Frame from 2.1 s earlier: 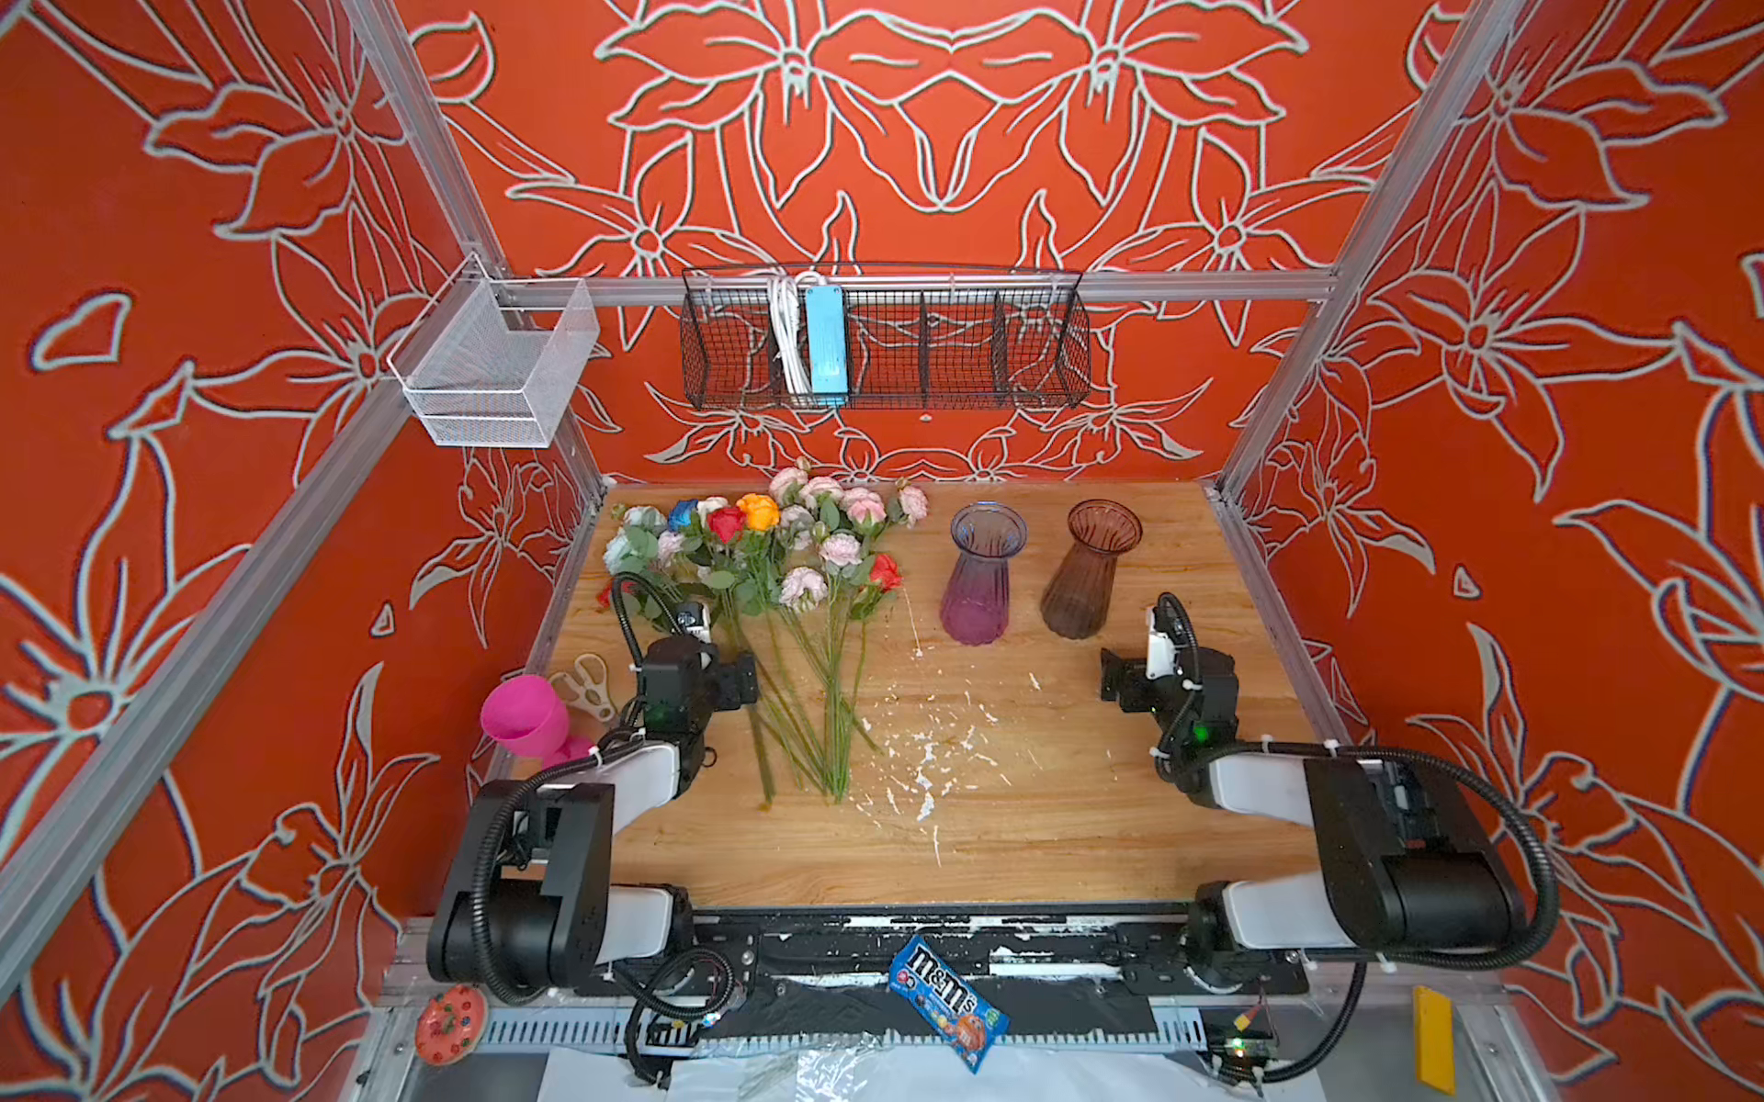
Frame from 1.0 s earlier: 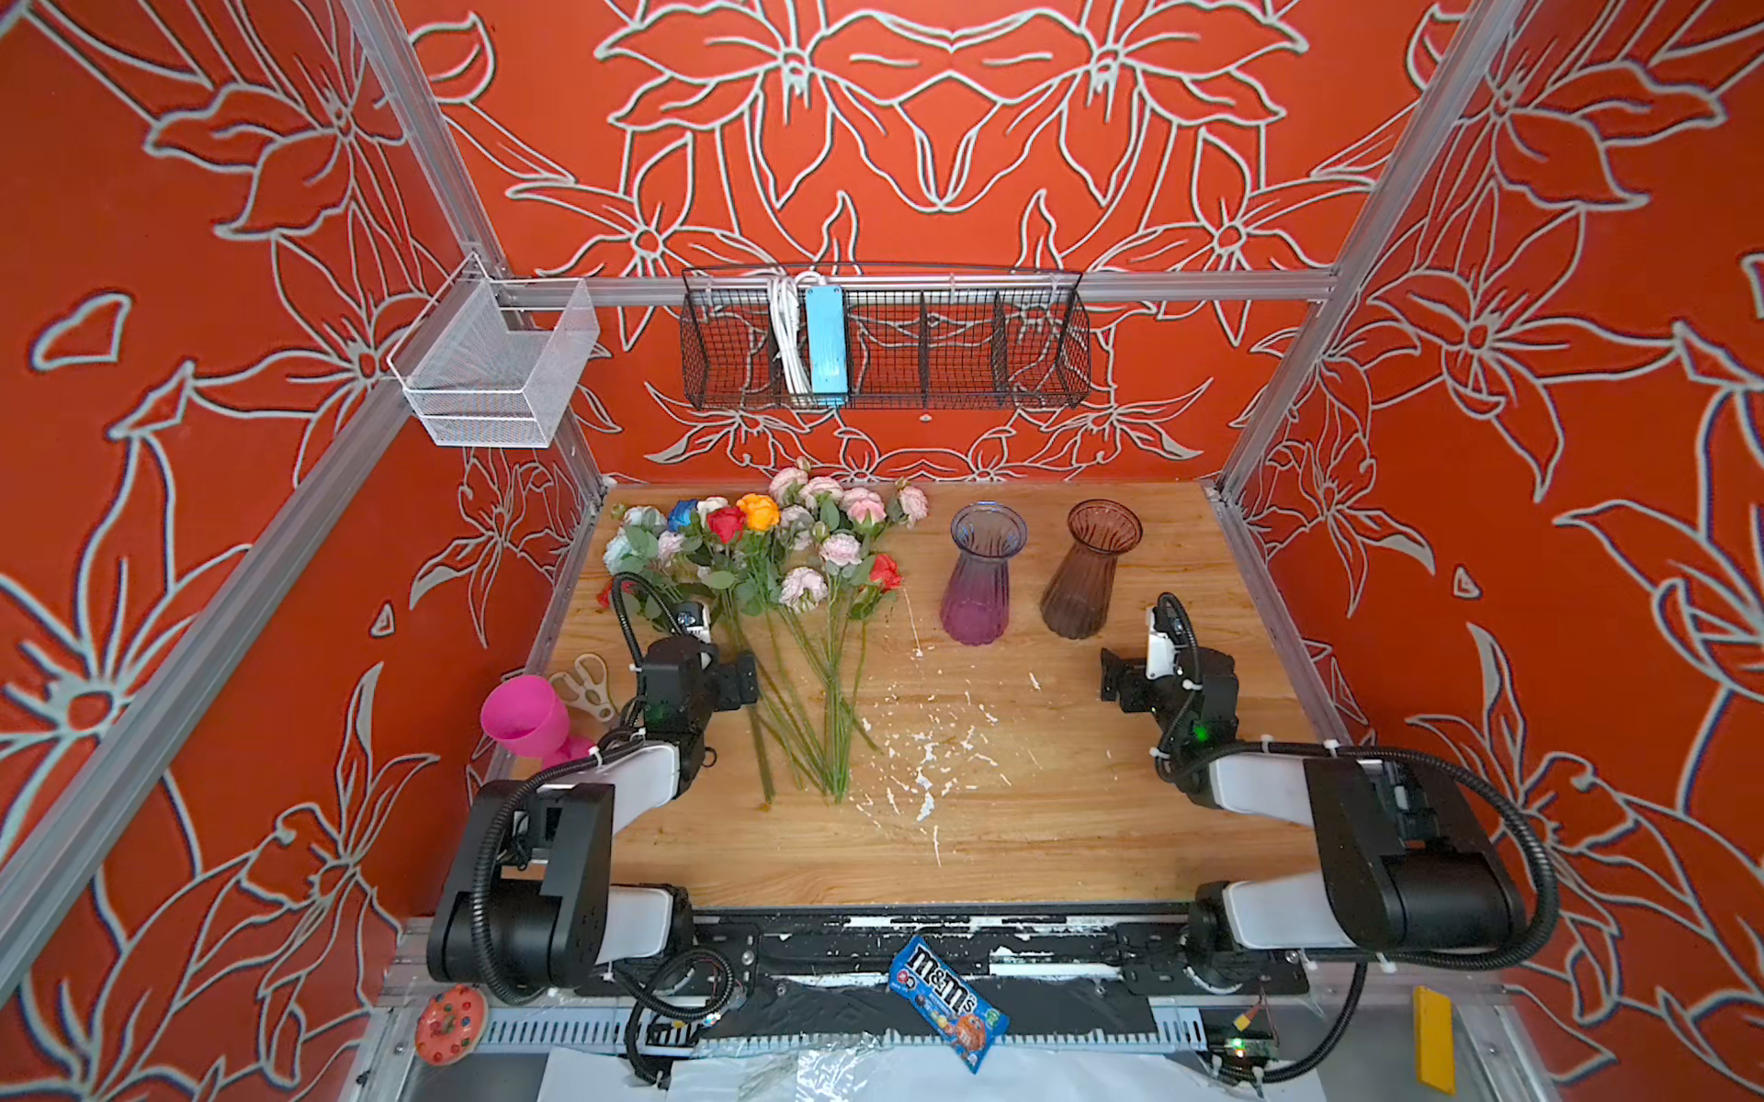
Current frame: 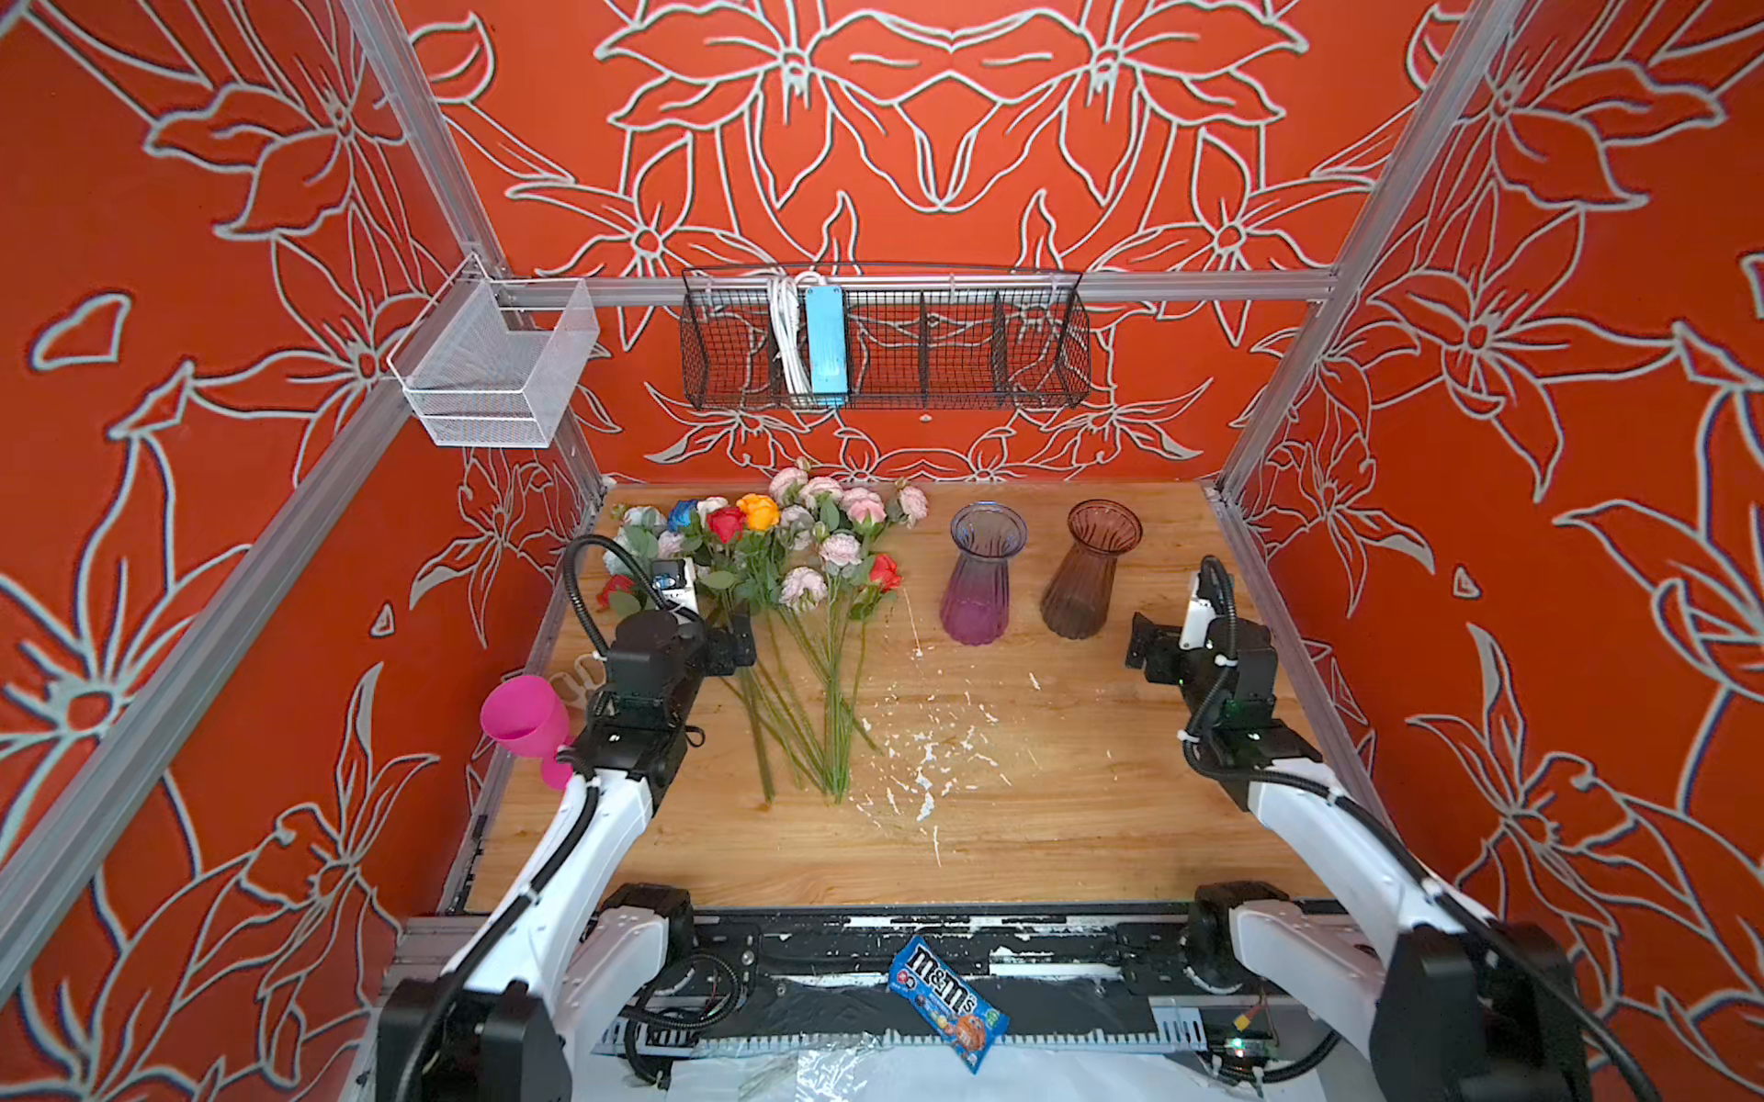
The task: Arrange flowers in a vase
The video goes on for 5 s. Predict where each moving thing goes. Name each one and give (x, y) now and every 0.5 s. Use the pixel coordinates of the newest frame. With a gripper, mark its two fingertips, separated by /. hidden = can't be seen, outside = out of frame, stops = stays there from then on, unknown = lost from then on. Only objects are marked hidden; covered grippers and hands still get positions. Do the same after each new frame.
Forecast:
purple glass vase: (981, 576) (981, 576) (981, 576) (981, 576) (981, 576) (981, 576) (981, 576) (981, 576) (981, 581) (981, 596) (982, 622)
robot's left gripper: (677, 604)/(748, 603) (656, 612)/(717, 583) (692, 637)/(741, 609) (791, 658)/(843, 647) (789, 677)/(845, 665) stops
robot's right gripper: (1142, 612)/(1212, 620) (1180, 598)/(1232, 626) (1146, 586)/(1169, 596) (1084, 562)/(1108, 569) (1035, 550)/(1062, 555) (1020, 540)/(1049, 545) (1010, 532)/(1038, 537) (1006, 533)/(1026, 537) (1012, 543)/(1019, 545) (1008, 546)/(1013, 547) (1008, 576)/(1013, 578)

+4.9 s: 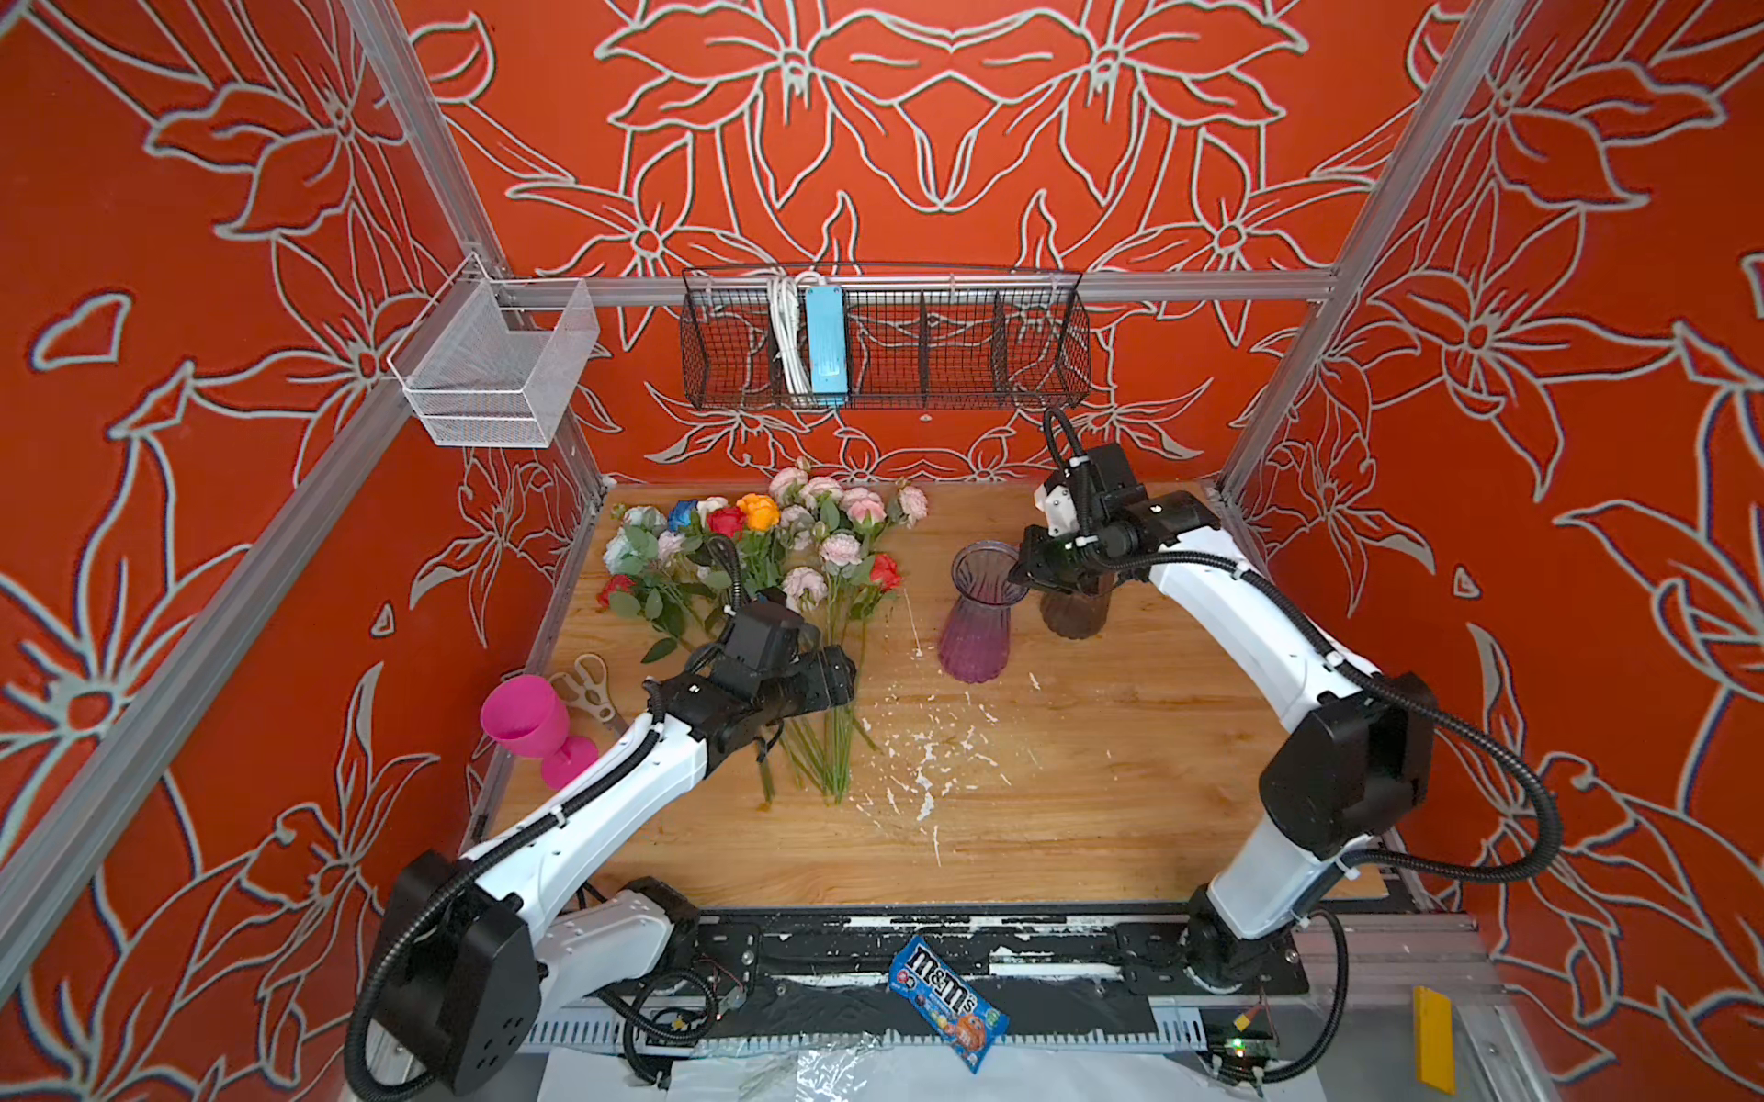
purple glass vase: (981, 614) (987, 657) stops
pink rose: (830, 573) (830, 573) (830, 573) (830, 573) (830, 573) (830, 573) (830, 572) (841, 564) (847, 554) (904, 523) (976, 518)
robot's left gripper: (797, 682)/(853, 668) (800, 667)/(857, 655) (795, 654)/(854, 643) (760, 642)/(809, 625) (784, 641)/(817, 628) (841, 627)/(865, 624) (843, 631)/(853, 631) (846, 602)/(848, 602) (850, 617)/(852, 617) (906, 608)/(908, 609) (967, 606)/(968, 608)
robot's right gripper: (1008, 572)/(1013, 574) (1021, 618)/(1026, 620) (1012, 616)/(1019, 618) (1027, 594)/(1050, 597) (1056, 629)/(1072, 631) (1055, 639)/(1069, 640) (1056, 639)/(1069, 639) (1058, 637)/(1071, 637) (1053, 631)/(1071, 632) (1028, 570)/(1047, 564) (962, 568)/(970, 564)

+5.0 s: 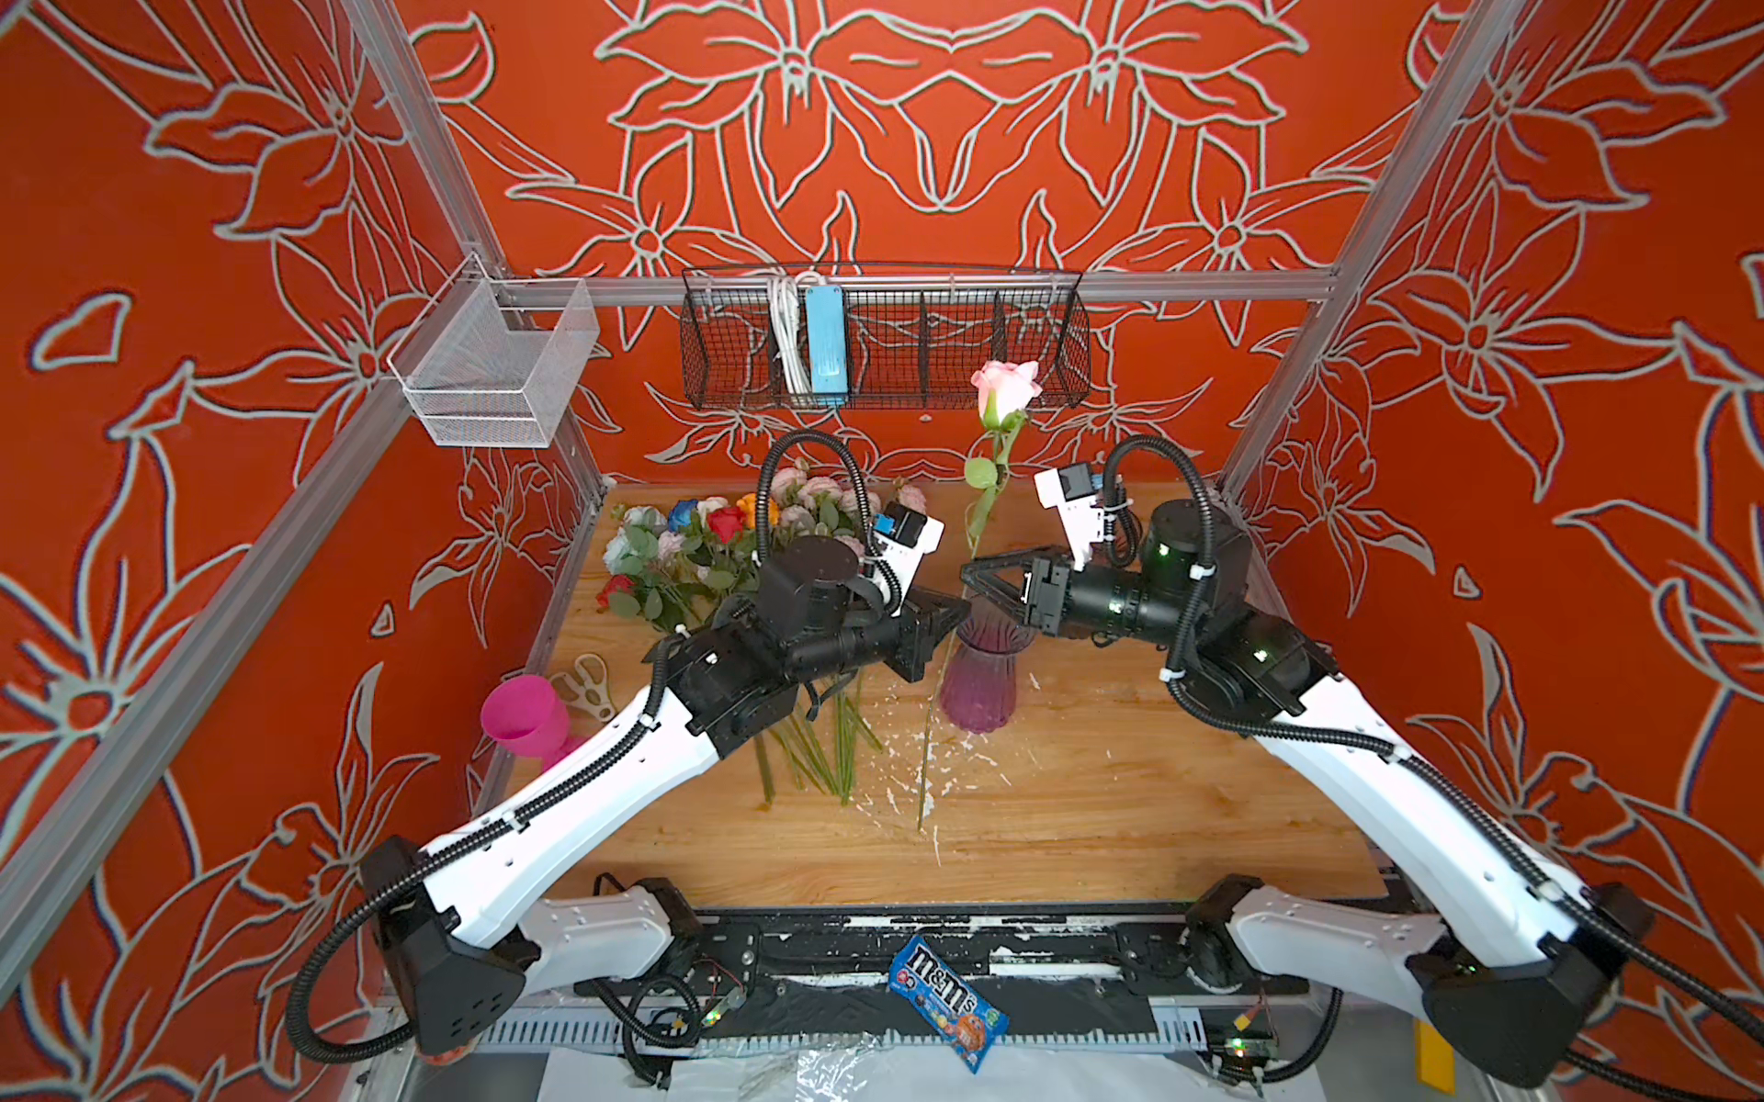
pink rose: (976, 518) (976, 515) (1018, 447) (1107, 347) (1051, 405) (1033, 504) (1072, 526) stops
robot's left gripper: (967, 608)/(969, 609) (967, 602)/(971, 604) (891, 595)/(945, 621) (806, 612)/(873, 632) (805, 627)/(872, 644) (821, 636)/(887, 652) (843, 628)/(910, 637) (830, 621)/(884, 615) (845, 638)/(866, 637) (859, 663)/(886, 663) (876, 654)/(879, 654)
robot's right gripper: (962, 569)/(971, 564) (954, 564)/(955, 564) (988, 494)/(989, 494) (1071, 410)/(1073, 409) (1032, 460)/(1034, 460) (988, 556)/(1010, 552) (1008, 573)/(1049, 569) (1040, 592)/(1082, 587) (1070, 668)/(1098, 664) stops

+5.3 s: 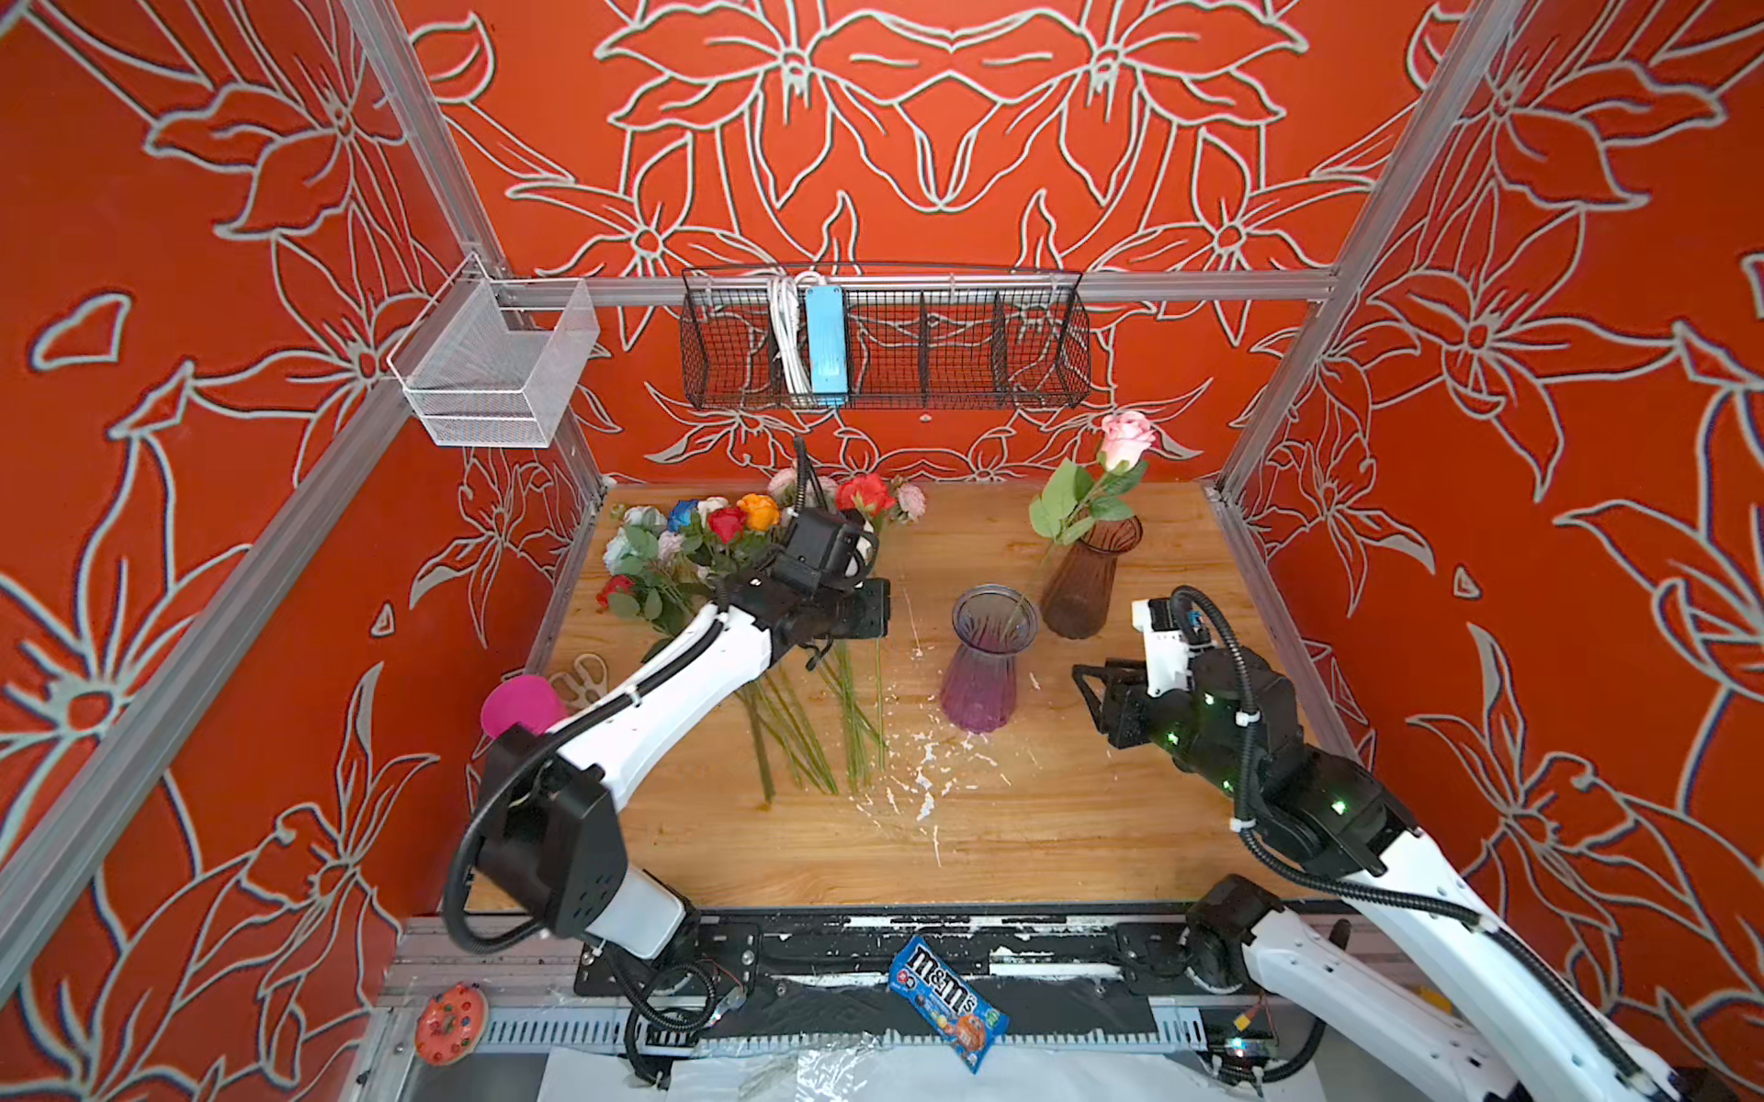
red rose: (871, 584) (910, 499) (1008, 405) (1027, 458) (1030, 519) (1030, 551) stops
yellow rose: (775, 601) (775, 601) (775, 601) (775, 601) (775, 601) (775, 601) (775, 601) (775, 601) (776, 601) (814, 587) (877, 564)
robot's left gripper: (884, 611)/(887, 611) (926, 584)/(928, 585) (1032, 494)/(1035, 497) (1028, 533)/(1031, 535) (1012, 578)/(1031, 593) (946, 577)/(985, 602) (751, 638)/(796, 626) (765, 664)/(790, 652) (783, 659)/(788, 657) (813, 635)/(816, 635) (827, 630)/(830, 630)
robot's right gripper: (1073, 666)/(1102, 663) (1082, 676)/(1120, 673) (1074, 682)/(1120, 676) (1076, 685)/(1122, 679) (1073, 684)/(1119, 679) (1070, 684)/(1116, 680) (1058, 688)/(1084, 685) (1044, 688)/(1067, 685) (1047, 688)/(1070, 684) (1029, 694)/(1056, 686) (1025, 692)/(1049, 680)

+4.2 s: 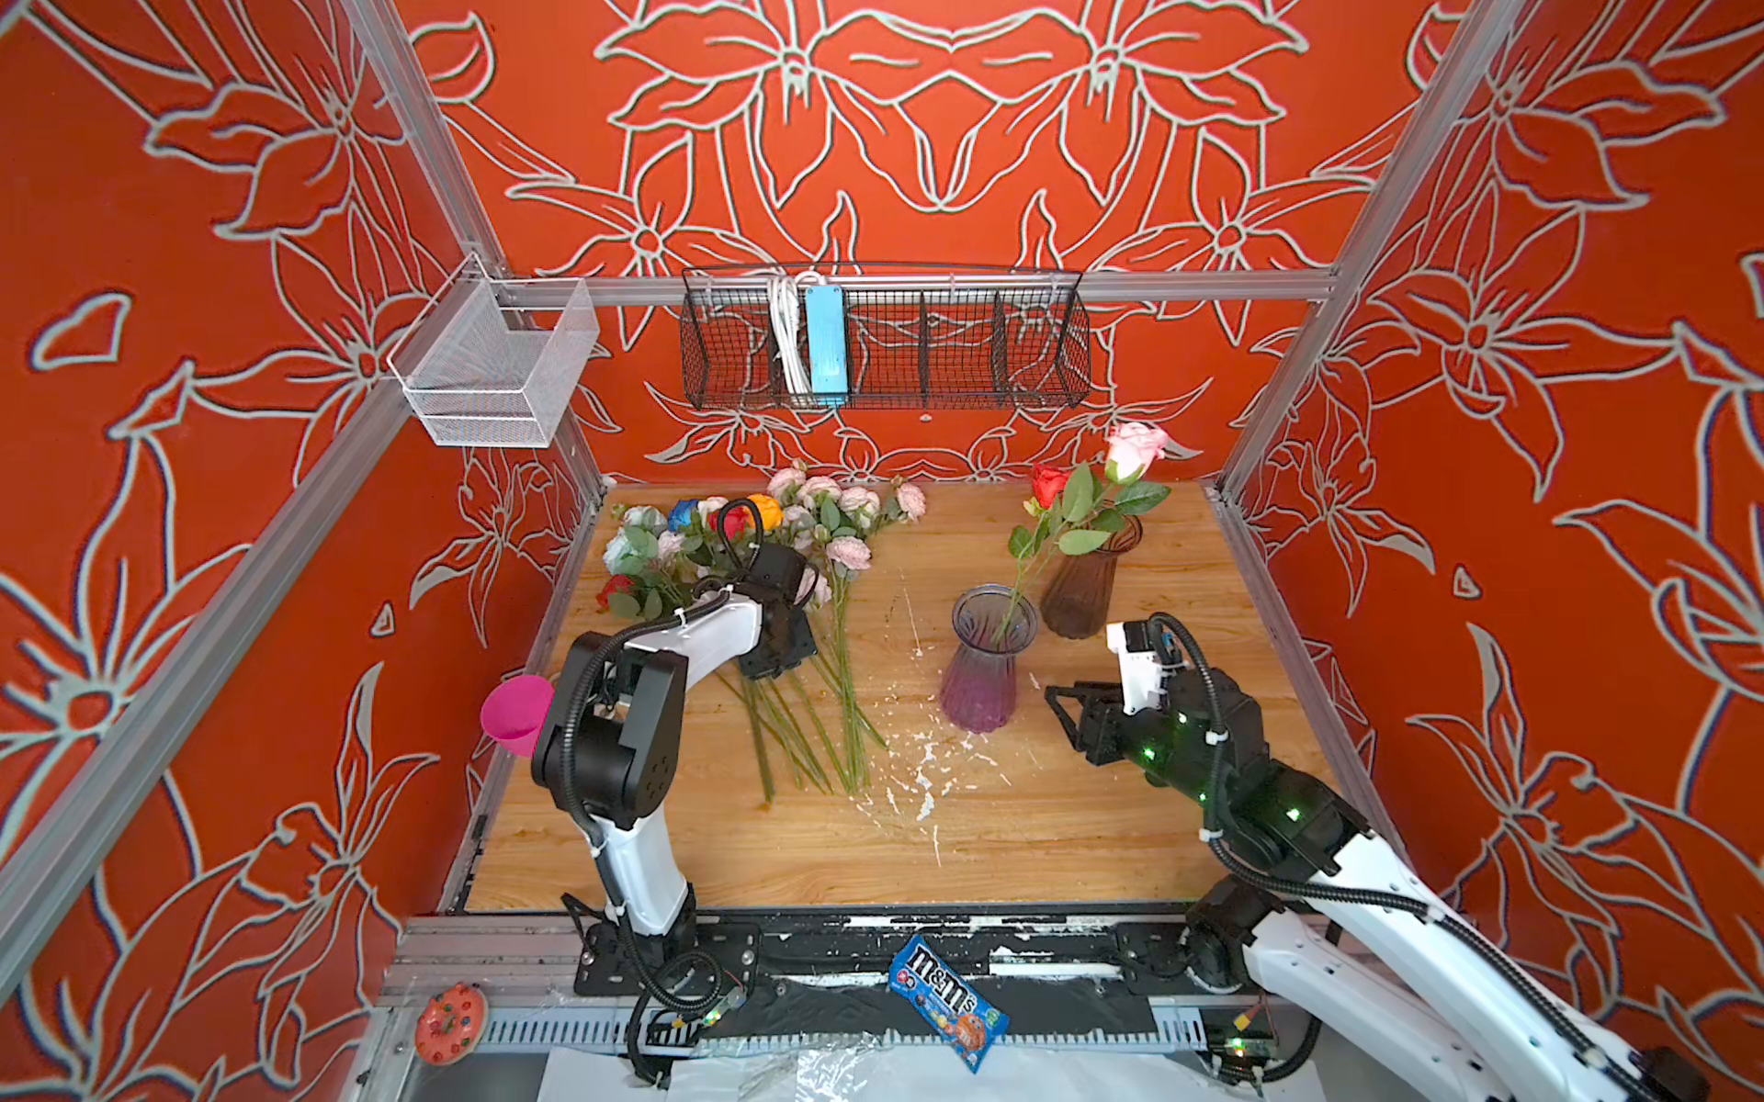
yellow rose: (777, 601) (839, 578) (901, 555) (952, 538) (958, 544) (957, 529) (1002, 449) (1047, 380) (980, 490) stops
robot's left gripper: (787, 658)/(789, 657) (817, 625)/(819, 625) (855, 627)/(857, 627) (929, 656)/(931, 657) (935, 664)/(937, 666) (920, 664)/(939, 677) (812, 663)/(868, 684) (756, 675)/(814, 684) (772, 676)/(834, 683) (789, 676)/(853, 683) (798, 678)/(864, 684)
robot's right gripper: (1045, 688)/(1070, 685) (1025, 698)/(1050, 688) (1021, 674)/(1043, 660) (970, 631)/(984, 618) (931, 620)/(940, 612) (922, 610)/(923, 609) (994, 474)/(996, 473) (1016, 435)/(1019, 434) (983, 553)/(987, 552) (990, 555)/(1005, 551) (1006, 577)/(1023, 573)

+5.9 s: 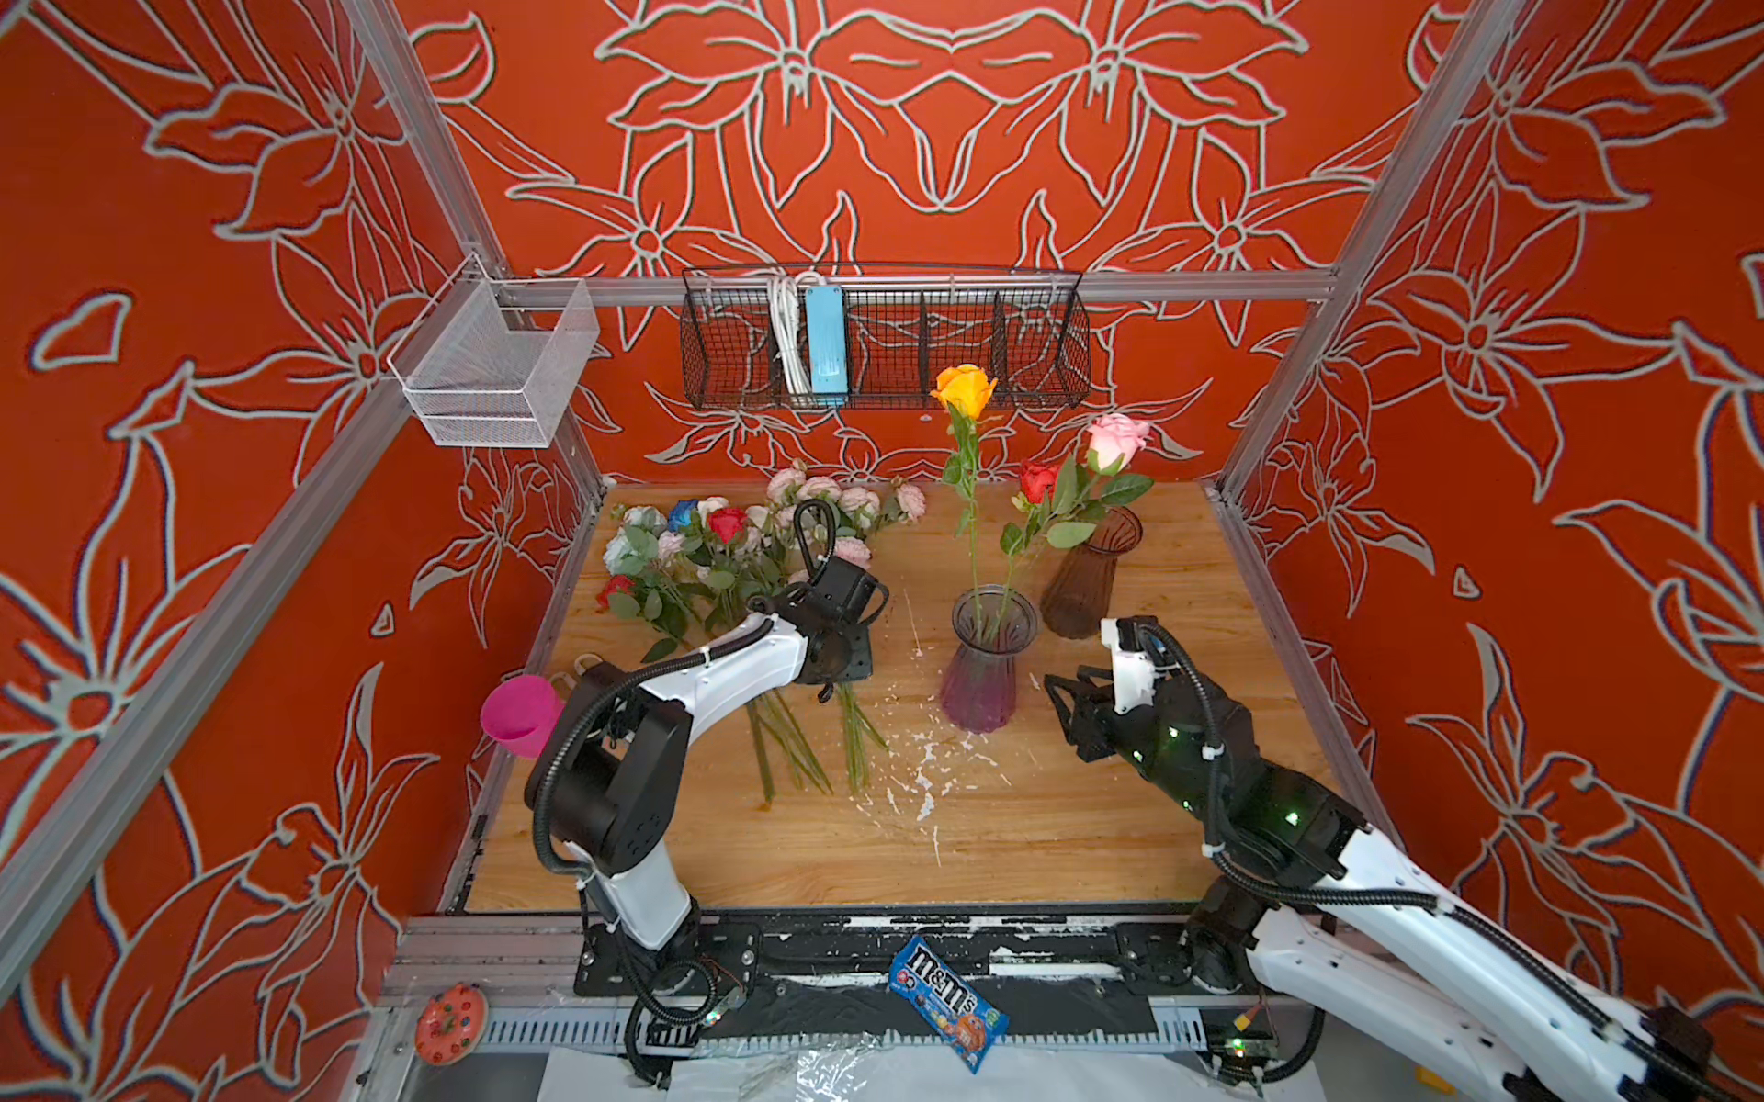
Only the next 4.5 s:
pale pink multi-bloom flower stem: (857, 584) (857, 584) (857, 584) (857, 583) (856, 582) (855, 582) (839, 537) (822, 484) (909, 487) (923, 485)
robot's left gripper: (829, 663)/(855, 660) (829, 663)/(850, 659) (835, 660)/(847, 659) (841, 666)/(844, 665) (841, 650)/(843, 650) (835, 660)/(837, 660) (819, 644)/(821, 644) (801, 665)/(803, 666) (861, 677)/(862, 678) (878, 681)/(879, 682)
robot's right gripper: (1044, 676)/(1073, 670) (1038, 684)/(1067, 678) (1032, 686)/(1061, 680) (1032, 686)/(1061, 680) (1037, 684)/(1066, 678) (1044, 685)/(1072, 680) (1042, 675)/(1070, 668) (1017, 660)/(1044, 650) (935, 589)/(960, 571) (889, 574)/(903, 565)

